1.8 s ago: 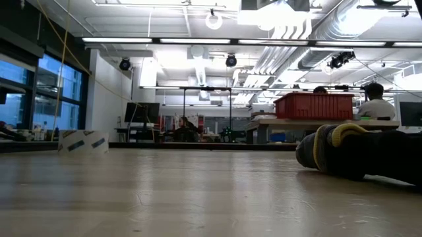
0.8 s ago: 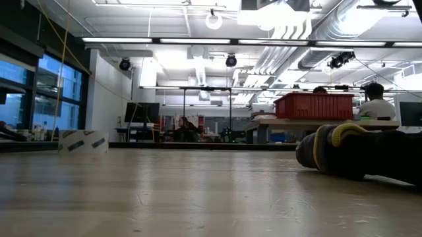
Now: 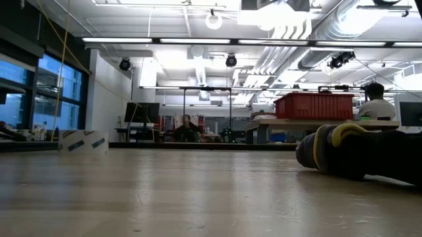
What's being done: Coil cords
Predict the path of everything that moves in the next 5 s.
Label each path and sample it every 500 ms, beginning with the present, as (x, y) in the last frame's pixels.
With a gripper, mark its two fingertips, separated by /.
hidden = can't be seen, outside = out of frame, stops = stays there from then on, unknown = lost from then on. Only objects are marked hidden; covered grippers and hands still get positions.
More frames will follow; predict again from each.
black cord spool: hidden hidden hidden hidden hidden hidden hidden hidden (164, 24) (154, 27) (151, 36)
black cord: hidden hidden hidden hidden hidden hidden hidden (171, 19) (190, 29) (187, 41) (185, 55)
left gripper: outside outside outside outside outside outside outside outside (166, 11)/(172, 13) (157, 14)/(163, 16) (153, 23)/(159, 25)
right gripper: outside outside outside outside outside outside outside outside (204, 7)/(206, 11) (194, 14)/(197, 21) (189, 19)/(191, 28)

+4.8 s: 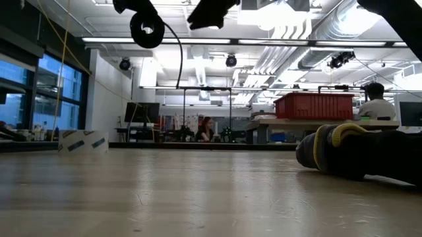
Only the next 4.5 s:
black cord spool: (147, 30) (156, 46) (171, 43) (173, 42) (175, 40) (184, 45) (227, 48) (236, 28) (208, 39) (191, 38)
black cord: (181, 49) (193, 64) (207, 58) (209, 59) (212, 60) (217, 63) (248, 66) (270, 50) (241, 77) (227, 77)
left gripper: (150, 16)/(156, 18) (158, 33)/(164, 34) (173, 30)/(179, 32) (174, 29)/(180, 30) (175, 27)/(181, 29) (171, 29)/(176, 30) (152, 28)/(155, 24) (153, 17)/(156, 12) (154, 27)/(156, 23) (153, 60)/(155, 55)
right gripper: (187, 20)/(191, 29) (191, 16)/(191, 26) (185, 23)/(185, 32) (184, 27)/(185, 34) (183, 30)/(185, 36) (191, 35)/(193, 39) (233, 37)/(236, 39) (245, 18)/(247, 21) (222, 34)/(224, 39) (206, 37)/(209, 43)

